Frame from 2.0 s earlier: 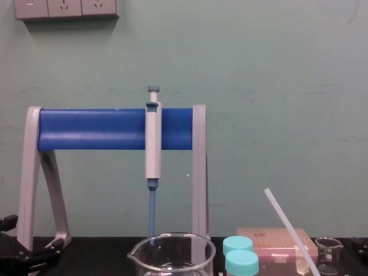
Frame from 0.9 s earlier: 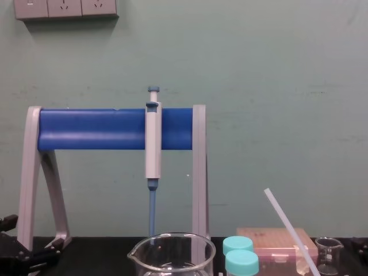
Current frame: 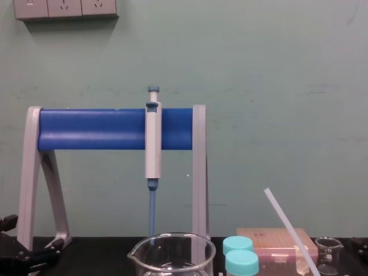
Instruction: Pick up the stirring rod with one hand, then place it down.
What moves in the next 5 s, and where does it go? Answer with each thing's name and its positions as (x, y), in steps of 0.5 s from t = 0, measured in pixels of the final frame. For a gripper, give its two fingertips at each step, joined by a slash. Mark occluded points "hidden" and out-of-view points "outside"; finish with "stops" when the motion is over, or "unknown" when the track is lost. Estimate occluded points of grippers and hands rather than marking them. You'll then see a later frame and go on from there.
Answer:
right gripper: (346, 243)/(367, 240) (345, 240)/(367, 235) (343, 214)/(367, 199) (327, 184)/(360, 160) (280, 170)/(321, 144) (260, 193)/(295, 173) (259, 207)/(290, 189) (263, 221)/(294, 203) (265, 229)/(296, 210) (266, 228)/(295, 210) (273, 224)/(291, 213)

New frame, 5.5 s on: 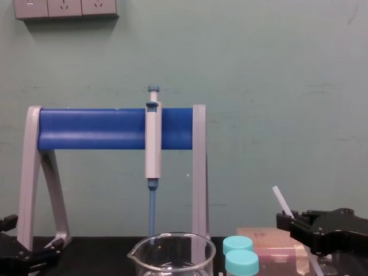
white translucent stirring rod: (313, 259) (314, 259) (316, 229) (319, 178) (346, 165) (352, 177) stops
right gripper: (280, 220)/(286, 216) (281, 220)/(286, 217) (286, 186)/(291, 182) (297, 133)/(304, 128) (325, 122)/(333, 118) (333, 133)/(342, 128) stops

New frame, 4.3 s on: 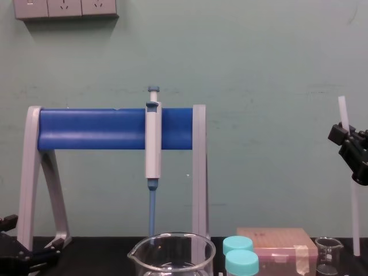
white translucent stirring rod: (352, 176) (352, 176) (352, 176) (352, 176) (352, 176) (352, 176) (350, 176) (340, 177) (330, 177) (323, 185) (319, 203)
right gripper: (332, 133)/(340, 128) (332, 133)/(340, 128) (332, 133)/(340, 128) (332, 133)/(340, 128) (332, 133)/(340, 128) (332, 133)/(340, 128) (330, 133)/(338, 128) (320, 133)/(328, 127) (309, 132)/(317, 127) (301, 139)/(309, 134) (297, 157)/(305, 151)

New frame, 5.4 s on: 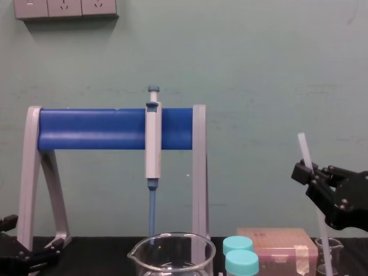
white translucent stirring rod: (320, 218) (317, 234) (318, 249) (318, 253) (313, 255) (308, 259) stops
right gripper: (297, 171)/(304, 166) (293, 189)/(300, 183) (292, 204)/(299, 199) (291, 209)/(298, 203) (286, 209)/(298, 200) (278, 213)/(303, 195) (277, 210)/(309, 187) (293, 196)/(324, 175) (331, 187)/(355, 168) (345, 212)/(367, 196) (345, 231)/(367, 216)

